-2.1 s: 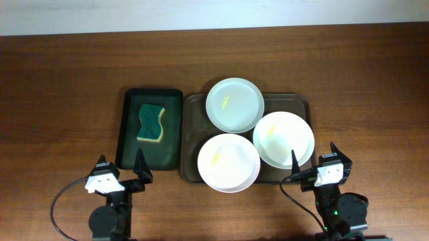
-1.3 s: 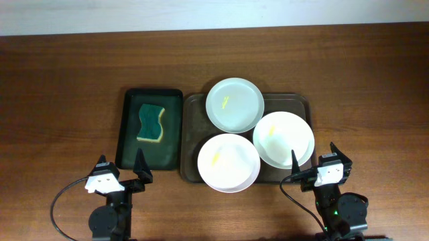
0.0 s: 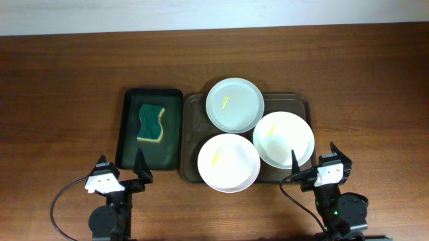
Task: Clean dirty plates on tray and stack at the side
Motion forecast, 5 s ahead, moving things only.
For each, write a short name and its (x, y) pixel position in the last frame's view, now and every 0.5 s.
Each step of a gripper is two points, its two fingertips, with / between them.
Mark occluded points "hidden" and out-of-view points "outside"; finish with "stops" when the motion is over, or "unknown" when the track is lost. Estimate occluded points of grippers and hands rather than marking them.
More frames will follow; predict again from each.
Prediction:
robot's left gripper: (104, 156)/(138, 149) (123, 152)/(156, 153) (105, 127)/(145, 127) (141, 119)/(141, 119) (141, 119)/(142, 119) (140, 119)/(144, 118) (138, 117)/(144, 116) (136, 117)/(143, 116) (129, 118)/(141, 115) (140, 122)/(161, 120) (142, 126)/(159, 125)
robot's right gripper: (294, 151)/(329, 143) (282, 156)/(315, 143) (292, 138)/(328, 129) (275, 112)/(293, 112) (267, 103)/(285, 103) (271, 91)/(286, 90) (263, 109)/(269, 109) (260, 109)/(260, 109) (263, 107)/(263, 107) stops

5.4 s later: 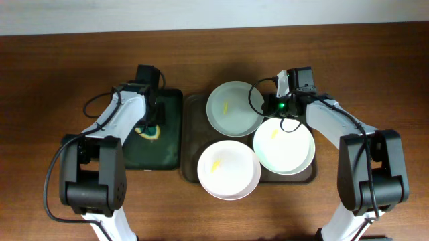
green and yellow sponge: (149, 124) (144, 95) (144, 87) (149, 98) (154, 88) (214, 99) (217, 105) (222, 108) (223, 111) (173, 93) (147, 122)
robot's left gripper: (150, 122)/(150, 122) (146, 96)/(146, 96) (140, 82)/(140, 82) (145, 93)/(145, 93) (154, 84)/(154, 84) (220, 91)/(220, 91) (217, 102)/(217, 102) (225, 106)/(225, 106) (240, 113)/(240, 113) (205, 72)/(205, 72) (147, 123)/(147, 123)

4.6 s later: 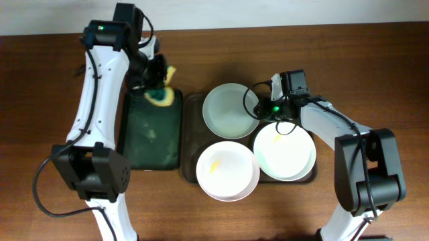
green and yellow sponge: (160, 88) (144, 122) (139, 112) (134, 122) (135, 122) (134, 121) (133, 120) (133, 120) (117, 120) (106, 122) (106, 121)
pale blue plate: (231, 111) (231, 109) (238, 99) (242, 108) (241, 108) (238, 107) (233, 106) (231, 103) (184, 104) (159, 76) (161, 72)
robot's left gripper: (162, 86)/(162, 86) (148, 126)/(148, 126) (134, 102)/(134, 102) (133, 118)/(133, 118) (133, 117)/(133, 117) (133, 117)/(133, 117) (130, 116)/(130, 116) (130, 115)/(130, 115) (111, 116)/(111, 116) (99, 119)/(99, 119) (99, 119)/(99, 119)
robot's right gripper: (254, 110)/(263, 111) (257, 112)/(258, 112) (262, 93)/(263, 93) (258, 99)/(275, 99) (263, 108)/(273, 108) (263, 107)/(269, 107) (261, 106)/(261, 106) (259, 102)/(259, 102) (213, 101)/(213, 101) (185, 66)/(185, 66) (173, 64)/(174, 64)

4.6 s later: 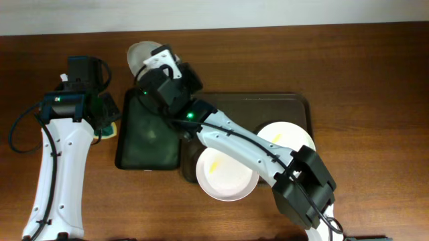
green and yellow sponge: (104, 122) (106, 120) (109, 119) (126, 113) (145, 108) (151, 108) (150, 109) (149, 113) stops
pale blue plate: (156, 69) (163, 73) (170, 77) (281, 67) (355, 93) (347, 115) (340, 116) stops
robot's left gripper: (98, 119)/(98, 119) (99, 119)/(99, 119) (101, 118)/(101, 118) (122, 110)/(122, 110) (150, 107)/(150, 107) (150, 106)/(150, 106) (148, 106)/(148, 106) (148, 110)/(148, 110) (147, 113)/(147, 113) stops
robot's right gripper: (181, 61)/(182, 61) (174, 64)/(174, 64) (184, 74)/(184, 74) (301, 52)/(301, 52) (394, 121)/(394, 121) (359, 134)/(362, 137) (323, 122)/(337, 129) (270, 181)/(287, 182) (249, 177)/(278, 182) (250, 179)/(261, 181) (253, 179)/(257, 181)

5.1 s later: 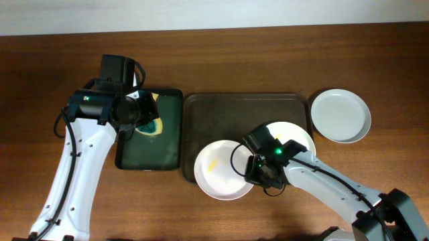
green and yellow sponge: (149, 115) (149, 115) (143, 116) (145, 116) (147, 115) (157, 109) (185, 107) (205, 113) (206, 116) (207, 119) (208, 120)
pale pink plate: (225, 170) (218, 123) stops
robot's left gripper: (147, 113)/(147, 113) (147, 113)/(147, 113) (141, 113)/(141, 113) (144, 111)/(144, 111) (146, 113)/(146, 113) (156, 105)/(156, 105) (201, 101)/(201, 101) (211, 112)/(211, 112) (211, 113)/(211, 113) (211, 116)/(211, 116) (212, 119)/(212, 119)
robot's right gripper: (254, 179)/(255, 179) (249, 125)/(249, 125) (244, 122)/(254, 123) (242, 118)/(251, 118) (245, 124)/(249, 124) (249, 121)/(249, 121) stops

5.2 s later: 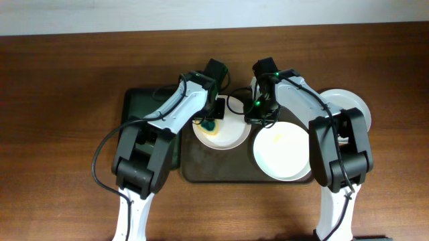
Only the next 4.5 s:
green and yellow sponge: (208, 121) (221, 127) (180, 124) (140, 121) (121, 121) (120, 126) (120, 125) (121, 126) (135, 122) (135, 122)
pale pink plate: (221, 123) (227, 125) (224, 123) (222, 122) (212, 104) (171, 92) (162, 82) (151, 114) (302, 84) (340, 113)
robot's left gripper: (212, 120)/(212, 120) (226, 128)/(226, 128) (210, 104)/(210, 104) (132, 118)/(132, 118) (114, 117)/(114, 117) (118, 121)/(118, 121) (116, 121)/(116, 121) (118, 121)/(118, 121) (132, 119)/(132, 119) (133, 119)/(133, 119)
robot's right gripper: (249, 122)/(249, 122) (252, 122)/(252, 122) (249, 121)/(250, 121) (247, 120)/(250, 120) (247, 92)/(247, 92) (195, 81)/(195, 81) (181, 60)/(181, 60) (175, 97)/(175, 97) (333, 94)/(333, 94) (368, 129)/(368, 129)

